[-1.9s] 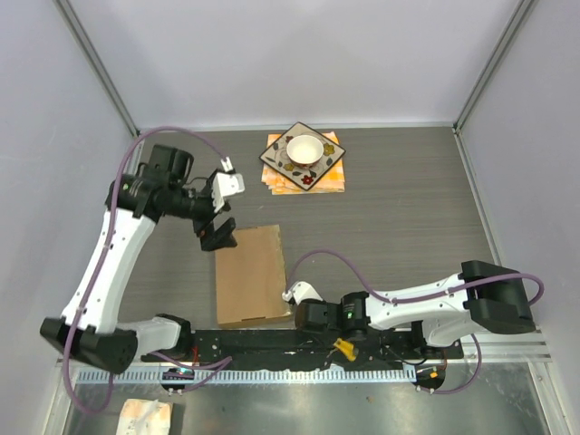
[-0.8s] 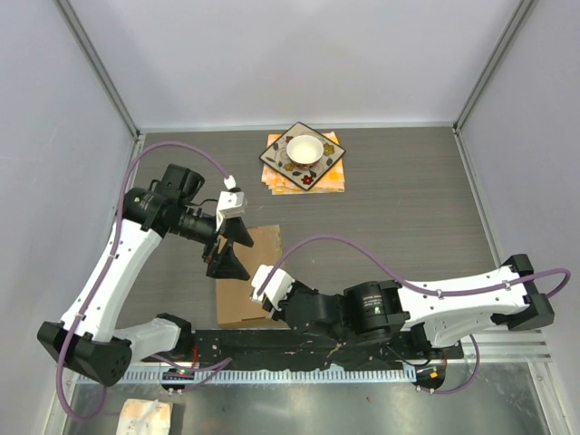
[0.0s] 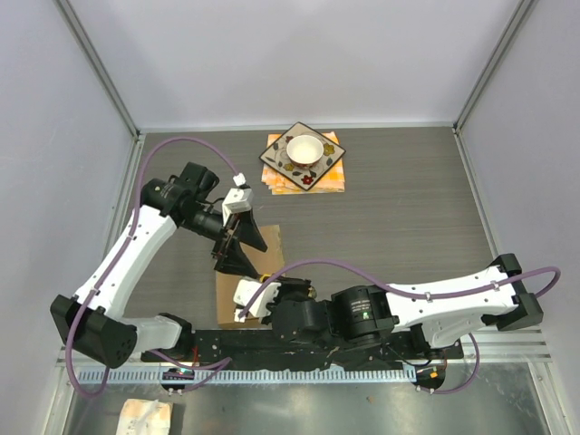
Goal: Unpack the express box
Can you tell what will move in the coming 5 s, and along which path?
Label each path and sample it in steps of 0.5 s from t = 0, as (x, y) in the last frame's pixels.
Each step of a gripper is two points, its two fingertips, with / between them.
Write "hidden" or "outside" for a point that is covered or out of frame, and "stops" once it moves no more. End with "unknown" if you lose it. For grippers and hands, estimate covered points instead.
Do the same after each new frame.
yellow utility knife: (286, 284) (286, 278) (289, 275) (291, 264) (281, 221) (280, 175) (280, 166) (276, 173) (314, 183) (306, 219) (292, 231)
robot's left gripper: (267, 250)/(259, 275) (268, 257)/(261, 276) (263, 268)/(263, 269) (268, 260)/(267, 260) (254, 218)/(254, 218) (250, 166)/(250, 166) (247, 177)/(247, 177) (247, 187)/(247, 187) (251, 191)/(253, 213) (242, 265)/(248, 301) (244, 288)/(240, 326)
robot's right gripper: (270, 284)/(273, 275) (269, 277)/(272, 269) (267, 275)/(270, 266) (263, 264)/(270, 244) (270, 237)/(303, 200) (285, 239)/(311, 216) (251, 196)/(271, 175) (252, 175)/(253, 173) (287, 184)/(290, 181) (298, 220)/(303, 218) (282, 231)/(288, 230)

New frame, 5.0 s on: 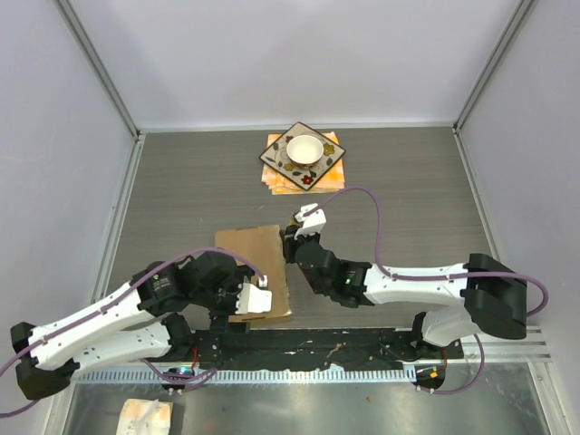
brown cardboard box: (253, 276) (253, 276) (253, 276) (255, 269) (256, 267) (259, 266) (264, 266) (267, 265) (266, 254) (269, 253) (272, 251)
robot's left gripper: (245, 288)/(241, 326) (250, 298)/(245, 334) (249, 289)/(247, 324) (251, 288)/(251, 316) (250, 288)/(251, 311) (252, 288)/(253, 309) (252, 289)/(254, 307) (251, 290)/(253, 307) (249, 279)/(252, 293) (248, 273)/(249, 303) (261, 287)/(260, 291)
robot's right gripper: (283, 231)/(288, 229) (280, 224)/(285, 223) (284, 226)/(289, 225) (282, 227)/(287, 226) (282, 227)/(287, 226) (286, 235)/(291, 234) (294, 237)/(300, 236) (300, 240)/(305, 240) (291, 258)/(296, 257) (314, 251)/(320, 250) (333, 227)/(339, 226)

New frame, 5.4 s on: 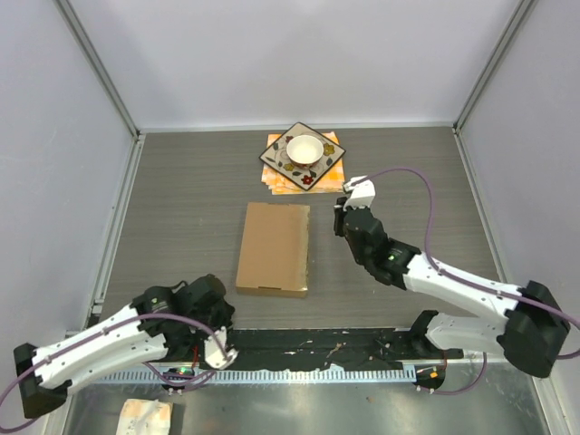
brown cardboard box: (274, 250) (274, 250) (274, 250) (275, 251) (280, 259) (288, 276) (288, 275) (288, 272) stops
yellow utility knife: hidden hidden hidden hidden hidden (343, 280) (310, 280) (276, 279) (245, 279) (242, 279) (247, 278)
robot's left gripper: (233, 312)/(232, 312) (250, 284)/(247, 293) (248, 287)/(245, 297) (250, 273)/(250, 288) (231, 266)/(232, 284) (226, 248)/(229, 274) (229, 228)/(242, 250) (235, 226)/(249, 244) (238, 237)/(249, 251) (241, 239)/(251, 251) (242, 240)/(251, 251)
robot's right gripper: (337, 207)/(343, 206) (303, 185)/(307, 184) (286, 184)/(290, 182) (293, 198)/(297, 197) (314, 225)/(319, 224) (335, 272)/(340, 270) (335, 252)/(341, 250) (263, 280)/(265, 274) (234, 287)/(235, 281) (230, 287)/(230, 281) (238, 284)/(238, 278)

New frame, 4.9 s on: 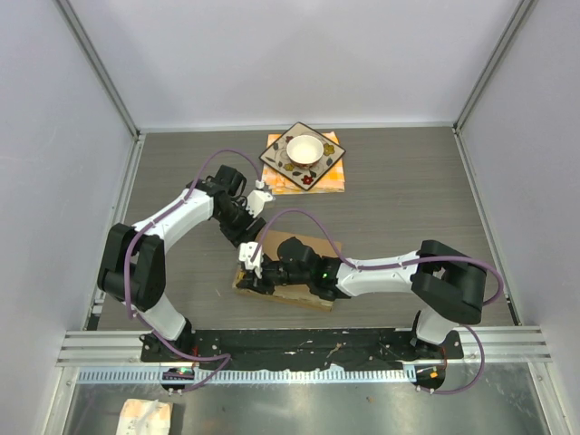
robot's left gripper: (242, 240)/(251, 251) (242, 241)/(251, 251) (247, 246)/(249, 249) (248, 244)/(250, 247) (245, 241)/(250, 248) (240, 260)/(245, 266) (243, 269)/(243, 269) (241, 268)/(241, 268) (235, 263)/(236, 264) (230, 242)/(235, 247) (231, 254)/(237, 258)
robot's right gripper: (237, 284)/(238, 279) (238, 285)/(239, 280) (245, 287)/(245, 282) (255, 287)/(256, 282) (253, 288)/(253, 282) (246, 287)/(247, 281) (248, 287)/(248, 282) (260, 287)/(261, 282) (263, 286)/(264, 280) (264, 291)/(265, 286) (248, 278)/(249, 273)

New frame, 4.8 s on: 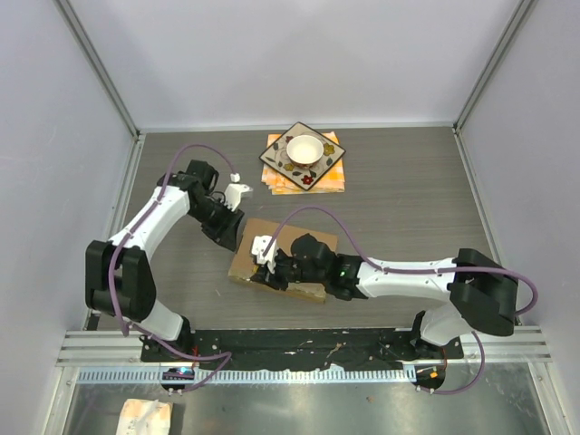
yellow utility knife: (259, 271) (254, 274) (250, 272) (251, 272) (252, 271) (254, 271) (252, 271) (249, 271) (247, 273) stops
robot's left gripper: (229, 243)/(236, 249) (232, 255)/(237, 260) (232, 256)/(238, 260) (232, 256)/(237, 260) (233, 256)/(237, 260) (233, 257)/(238, 261) (233, 257)/(238, 261) (230, 255)/(238, 261) (227, 275)/(235, 285) (227, 268)/(236, 277) (229, 269)/(237, 276)

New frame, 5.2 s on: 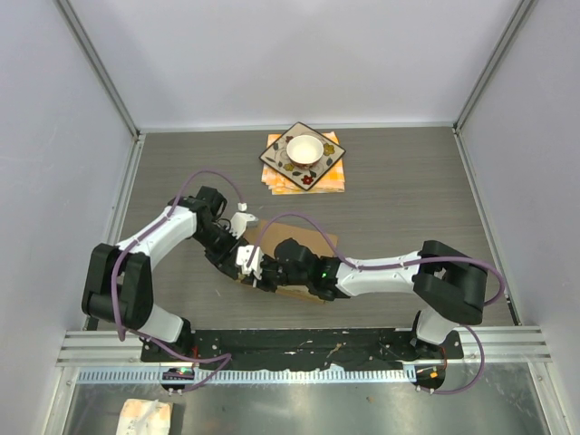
robot's right gripper: (243, 279)/(244, 274) (239, 279)/(240, 274) (237, 282)/(238, 276) (236, 280)/(236, 275) (236, 278)/(236, 273) (238, 277)/(238, 272) (244, 279)/(245, 274) (258, 283)/(259, 277) (270, 281)/(272, 276) (268, 280)/(269, 274) (269, 276)/(270, 270)

